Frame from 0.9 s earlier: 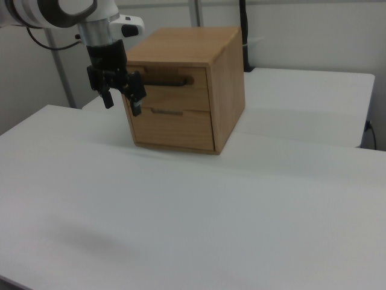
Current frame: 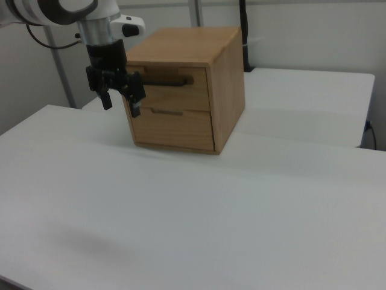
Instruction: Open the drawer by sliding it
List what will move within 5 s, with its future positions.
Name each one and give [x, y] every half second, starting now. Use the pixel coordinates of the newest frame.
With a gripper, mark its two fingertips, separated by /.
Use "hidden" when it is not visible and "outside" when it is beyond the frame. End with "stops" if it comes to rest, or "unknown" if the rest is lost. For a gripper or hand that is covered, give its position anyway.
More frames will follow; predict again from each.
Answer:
wooden drawer with black handle: [177, 77] [177, 77] [177, 77] [177, 77] [177, 77] [177, 77] [173, 82] [169, 87] [159, 98] [155, 103] [152, 106]
gripper: [137, 116]/[112, 109] [148, 112]/[123, 107] [164, 107]/[148, 93] [165, 100]/[167, 76] [160, 97]/[163, 78] [161, 92]/[163, 84] [162, 88]/[162, 84] [151, 99]/[152, 95] [138, 115]/[138, 111] [127, 127]/[127, 121] [113, 121]/[103, 99]

